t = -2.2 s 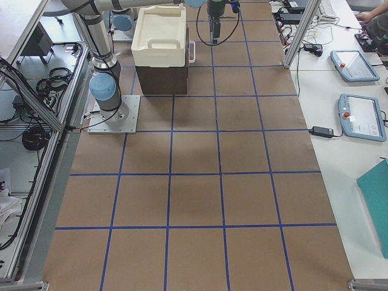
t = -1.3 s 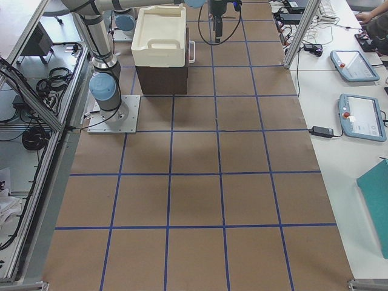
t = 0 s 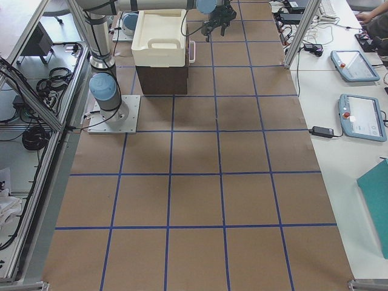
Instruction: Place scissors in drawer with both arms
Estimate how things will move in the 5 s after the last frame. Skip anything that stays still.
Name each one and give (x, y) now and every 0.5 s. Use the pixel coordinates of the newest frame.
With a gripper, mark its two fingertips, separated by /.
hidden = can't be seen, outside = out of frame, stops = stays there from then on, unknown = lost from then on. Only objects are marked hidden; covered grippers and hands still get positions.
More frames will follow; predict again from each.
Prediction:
robot's left gripper: (223, 7)/(225, 14) (225, 12)/(227, 19) (222, 15)/(223, 22) (221, 14)/(222, 20) (221, 16)/(222, 19) (222, 16)/(222, 19) (222, 14)/(223, 17) (222, 3)/(222, 5) outside outside outside
robot's right gripper: (223, 35)/(209, 41) (216, 42)/(201, 44) (212, 47)/(198, 47) (210, 49)/(196, 48) (207, 51)/(193, 49) (206, 53)/(192, 50) (206, 54)/(192, 51) (205, 55)/(192, 52) (204, 57)/(191, 54) (204, 57)/(191, 55) (210, 55)/(197, 55)

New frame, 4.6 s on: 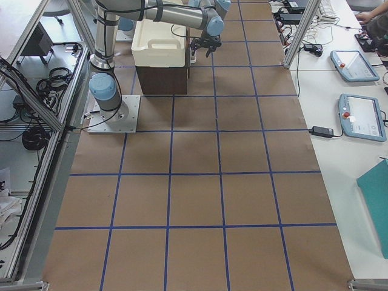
wooden drawer with white handle: (176, 54) (180, 54) (183, 54) (187, 54) (190, 55) (194, 55) (197, 55) (199, 56) (202, 56) stops
robot's right gripper: (205, 57)/(192, 55) (211, 55)/(198, 55) (214, 54)/(202, 55) (219, 53)/(206, 55) (222, 53)/(210, 55) (226, 53)/(214, 56) (228, 54)/(216, 57) (232, 53)/(220, 57) (233, 53)/(221, 56) (235, 52)/(223, 56) (235, 49)/(223, 53)

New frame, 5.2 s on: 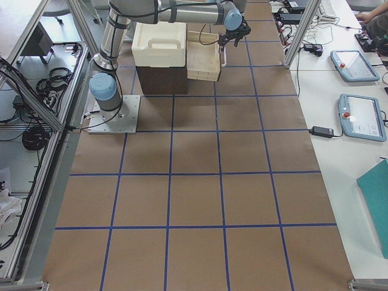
orange-handled scissors: hidden hidden hidden hidden hidden hidden (206, 22) (204, 32) (202, 43) (200, 51) (199, 55)
robot's left gripper: outside outside outside outside/(204, 0) (208, 3)/(203, 4) (211, 7)/(206, 7) (210, 18)/(205, 18) (207, 34)/(202, 34) (205, 44)/(200, 43) (202, 52)/(197, 51) (201, 55)/(196, 54)
robot's right gripper: (235, 47)/(222, 51) (235, 35)/(224, 42) (236, 33)/(230, 42) (232, 32)/(229, 43) (222, 34)/(225, 44) (222, 34)/(224, 46) (221, 34)/(223, 46) (221, 33)/(223, 45) (222, 36)/(224, 48) stops

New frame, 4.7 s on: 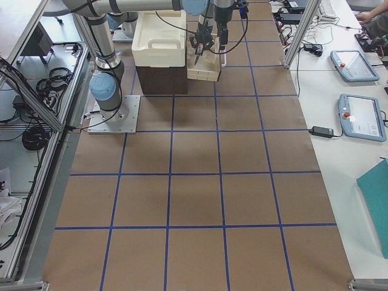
robot's left gripper: (201, 54)/(196, 53) (203, 56)/(194, 54) (209, 49)/(194, 47) (210, 27)/(194, 28) (207, 1)/(194, 5) outside outside outside stops

